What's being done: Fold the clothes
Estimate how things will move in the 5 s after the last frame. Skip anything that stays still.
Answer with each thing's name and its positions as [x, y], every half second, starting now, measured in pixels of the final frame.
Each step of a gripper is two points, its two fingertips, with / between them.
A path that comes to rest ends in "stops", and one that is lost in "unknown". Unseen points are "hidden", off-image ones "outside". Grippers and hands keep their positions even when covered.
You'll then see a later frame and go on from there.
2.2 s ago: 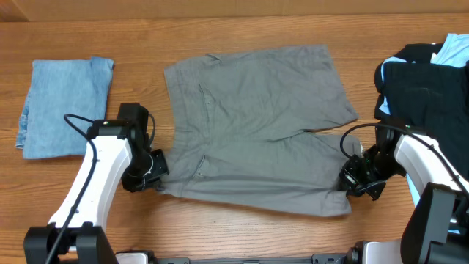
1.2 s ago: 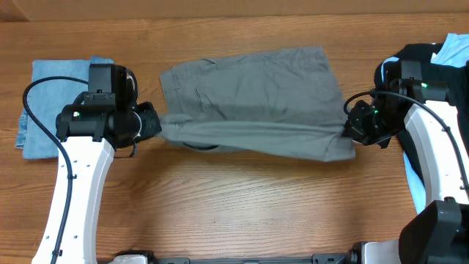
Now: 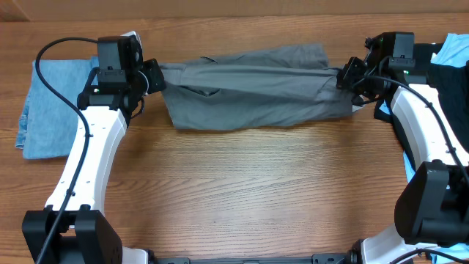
grey shorts: [256, 89] [257, 87] [257, 87] [249, 75] [238, 146] [250, 184] [253, 173] [253, 156] [256, 108] [258, 114] [258, 114]
robot's left gripper: [152, 73]/[153, 73] [158, 77]/[158, 77] [159, 84]/[159, 84] [129, 69]/[130, 69] [83, 155]/[83, 155] [95, 166]/[95, 166] [116, 155]/[116, 155] [103, 139]/[103, 139] [137, 50]/[172, 37] [123, 93]/[156, 80] [176, 104]/[176, 104]
robot's right gripper: [339, 77]/[339, 77] [336, 70]/[336, 70] [329, 75]/[330, 75] [357, 71]/[357, 71] [409, 126]/[409, 126] [426, 142]/[426, 142] [422, 139]/[422, 139] [419, 113]/[419, 113] [329, 10]/[356, 23] [321, 67]/[354, 79] [323, 75]/[356, 88]

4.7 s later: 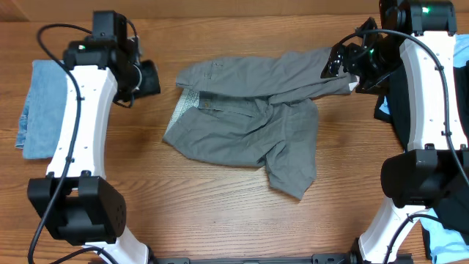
grey shorts: [258, 114] [258, 114] [257, 112] [256, 111] [255, 109] [255, 109] [255, 109] [255, 109] [256, 109] [249, 109] [248, 109]
robot's left gripper: [146, 93]/[159, 89] [194, 103]/[194, 103] [207, 101]/[207, 101] [197, 31]/[207, 33] [162, 88]/[190, 82] [170, 124]/[196, 122] [175, 127]/[190, 127] [178, 135]/[183, 135] [185, 123]/[185, 123] [153, 117]/[153, 117] [152, 115]/[153, 115]
robot's right gripper: [322, 78]/[355, 91] [323, 72]/[356, 84] [323, 71]/[357, 84] [323, 71]/[357, 84] [323, 71]/[357, 84] [323, 71]/[357, 84] [323, 71]/[357, 84] [323, 71]/[357, 84] [317, 76]/[349, 90] [322, 144]/[342, 155] [307, 163]/[314, 177]

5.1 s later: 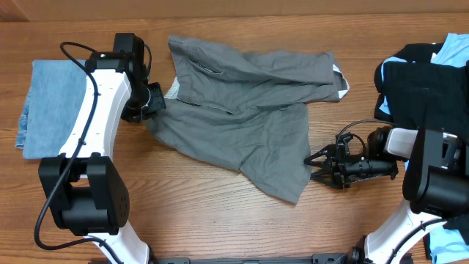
robot's left gripper: [153, 115]/[153, 115] [153, 115]/[153, 115] [154, 114]/[154, 114] [154, 113]/[154, 113] [153, 114]/[154, 114] [153, 114]/[154, 114] [152, 114]/[154, 114] [151, 115]/[154, 114] [151, 115]/[153, 114] [151, 115]/[153, 114] [145, 115]/[164, 110]
robot's right gripper: [305, 163]/[310, 176] [312, 160]/[313, 160] [344, 131]/[344, 131] [313, 136]/[314, 136] [295, 141]/[301, 143] [299, 139]/[312, 142] [322, 130]/[335, 137] [336, 143]/[347, 152] [325, 139]/[333, 146] [315, 139]/[319, 142] [319, 144]/[319, 144]

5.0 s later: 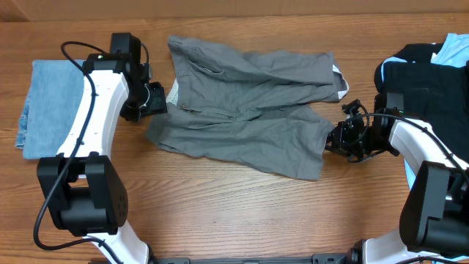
robot's left gripper: [145, 115]/[164, 110] [146, 121]/[161, 119] [159, 124]/[159, 124] [149, 125]/[150, 125] [146, 126]/[163, 121] stops
robot's right gripper: [319, 144]/[319, 144] [319, 145]/[319, 145] [319, 145]/[320, 145] [338, 144]/[338, 145] [333, 140]/[348, 152] [330, 137]/[345, 148] [327, 137]/[344, 148] [322, 132]/[344, 138] [333, 140]/[339, 141] [329, 136]/[342, 141] [329, 134]/[332, 135]

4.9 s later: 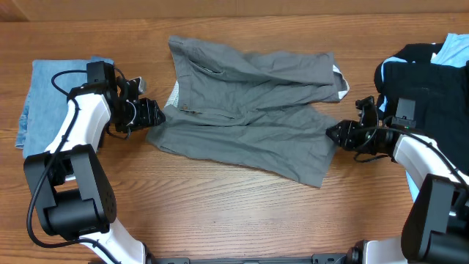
grey shorts: [249, 111] [251, 111] [251, 112] [247, 117] [244, 119] [241, 120] [240, 120] [240, 120] [241, 122] [242, 122] [245, 124]
robot's left gripper: [147, 123]/[164, 118] [140, 120]/[165, 110] [161, 127]/[168, 123] [157, 139]/[157, 139] [134, 121]/[146, 113] [143, 112]/[174, 105] stops
robot's right gripper: [327, 133]/[336, 136] [336, 135]/[336, 135] [337, 135]/[337, 135] [340, 136]/[340, 136] [342, 114]/[364, 130] [324, 154]/[331, 157] [316, 160]/[324, 163] [315, 163]/[315, 163] [326, 173]/[327, 173] [325, 131]/[340, 138] [309, 127]/[309, 127]

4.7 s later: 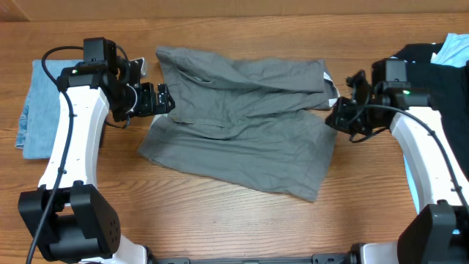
grey shorts: [243, 122] [247, 125] [251, 127] [252, 128] [252, 128] [252, 128] [252, 128] [253, 139] [253, 149] stops
robot's left gripper: [142, 112]/[174, 105] [142, 112]/[174, 105] [142, 112]/[174, 105] [138, 100]/[170, 94] [154, 119]/[160, 118] [160, 151]/[160, 151] [164, 140]/[164, 140] [167, 163]/[167, 163] [163, 146]/[163, 146] [231, 105]/[244, 118] [246, 95]/[247, 97]
robot's right gripper: [325, 121]/[325, 121] [314, 137]/[314, 137] [326, 153]/[327, 154] [341, 103]/[377, 118] [353, 105]/[390, 120] stops

